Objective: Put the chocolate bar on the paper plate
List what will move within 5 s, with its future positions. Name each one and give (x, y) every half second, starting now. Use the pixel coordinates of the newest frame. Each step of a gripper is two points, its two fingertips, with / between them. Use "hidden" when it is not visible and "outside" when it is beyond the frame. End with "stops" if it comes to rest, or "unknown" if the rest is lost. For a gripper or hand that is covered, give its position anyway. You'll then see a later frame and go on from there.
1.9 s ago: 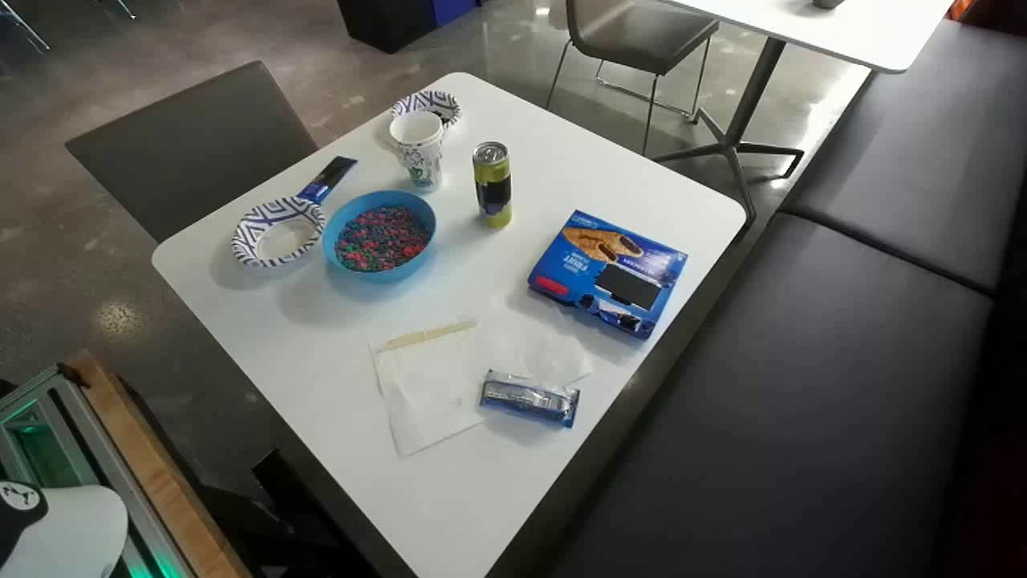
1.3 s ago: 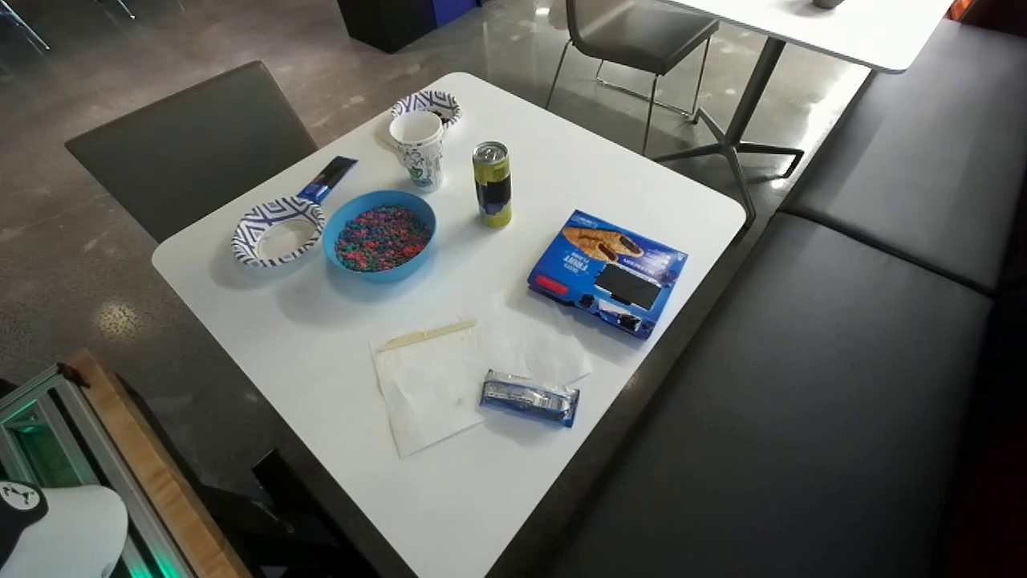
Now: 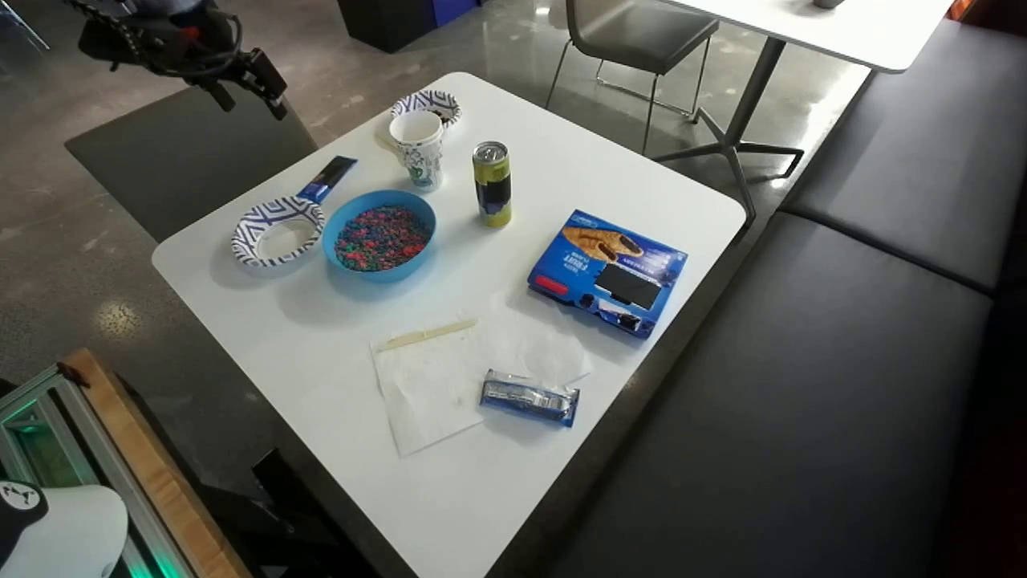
gripper: (281, 114)/(232, 107) (302, 155)/(261, 151) (317, 161)/(278, 158) (322, 163)/(283, 159) (337, 177)/(300, 172) (334, 182)/(302, 178) (335, 182)/(309, 179) (337, 183)/(315, 181) (335, 182)/(317, 180) (334, 180)/(317, 179) (332, 173)/(316, 171)

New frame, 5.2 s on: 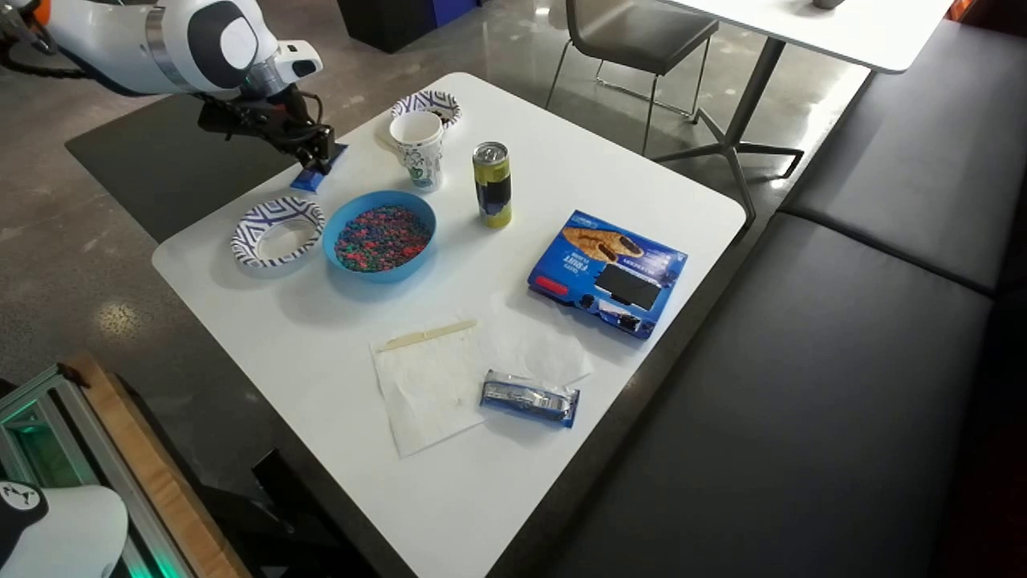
blue and black chocolate bar: (319, 169) (308, 182) (300, 199) stops
gripper: (327, 170)/(312, 169) (306, 168)/(290, 166) (289, 183)/(270, 179) (281, 199)/(260, 193) (275, 181)/(253, 176) (281, 168)/(255, 164) (307, 185)/(276, 182) (320, 190)/(289, 188) (320, 190)/(289, 190) (323, 190)/(295, 190) (322, 189)/(304, 190)

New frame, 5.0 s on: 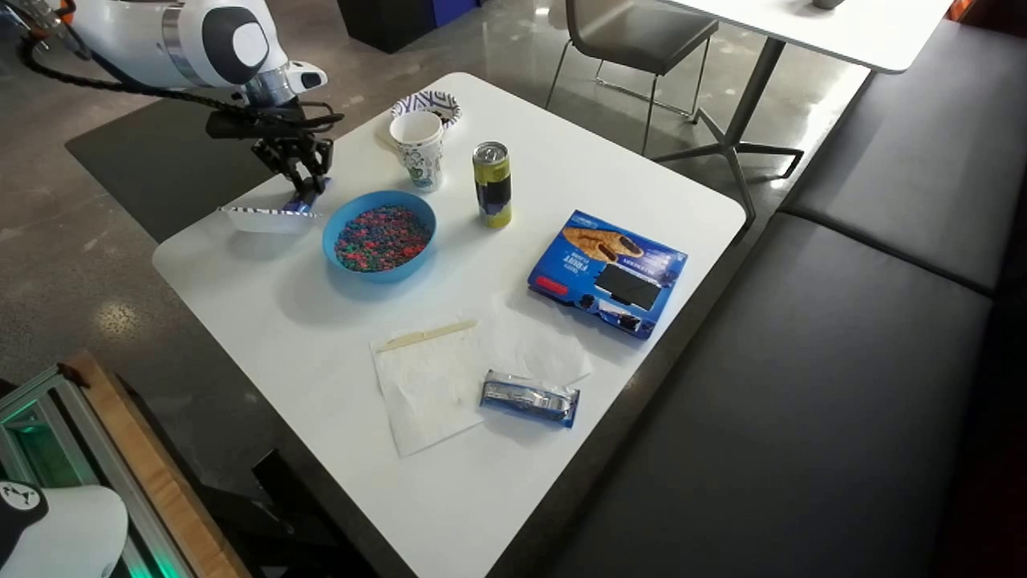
gripper: (322, 189)/(304, 190) (321, 187)/(303, 188) (315, 186)/(299, 186) (305, 184)/(286, 185) (301, 184)/(280, 185) (310, 189)/(288, 189) (310, 194)/(289, 195) (309, 195)/(285, 196) (313, 198)/(283, 199) (314, 200)/(290, 201) (313, 199)/(293, 200)

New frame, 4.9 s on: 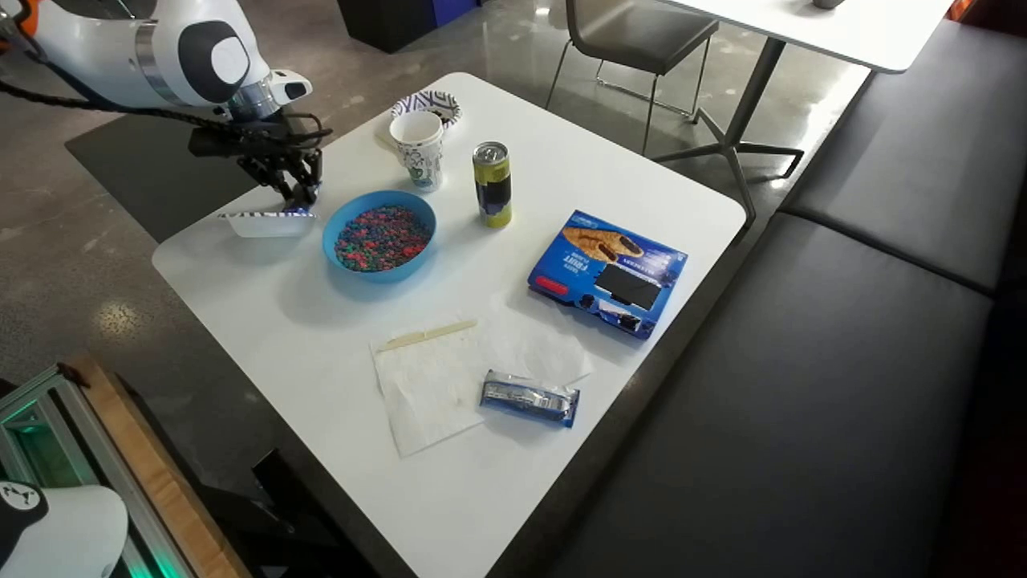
blue and black chocolate bar: (298, 202) (298, 200) (295, 198) (291, 194) (288, 204) (283, 214) (279, 223) (274, 232) (270, 239) (265, 245) (262, 250)
blue patterned paper plate: (268, 225) (270, 224) (274, 231) (277, 240) (272, 244) (271, 249) (270, 250) (269, 251) (266, 258) stops
gripper: (313, 199)/(293, 200) (312, 196)/(294, 198) (310, 190)/(293, 191) (305, 187)/(288, 188) (298, 192)/(280, 193) (292, 201)/(275, 202) (283, 211)/(265, 211) (277, 219)/(259, 219) (272, 229)/(256, 227) (270, 234)/(255, 232) (264, 240)/(249, 238)

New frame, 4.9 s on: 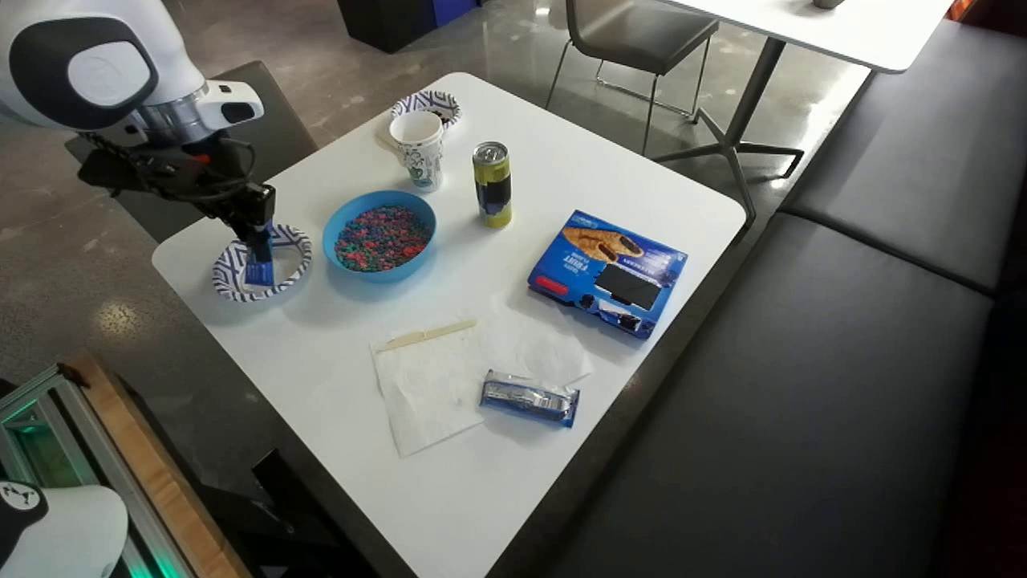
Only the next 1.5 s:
gripper: (265, 239)/(250, 238) (267, 242)/(240, 239) (263, 209)/(209, 200) (243, 190)/(189, 177)

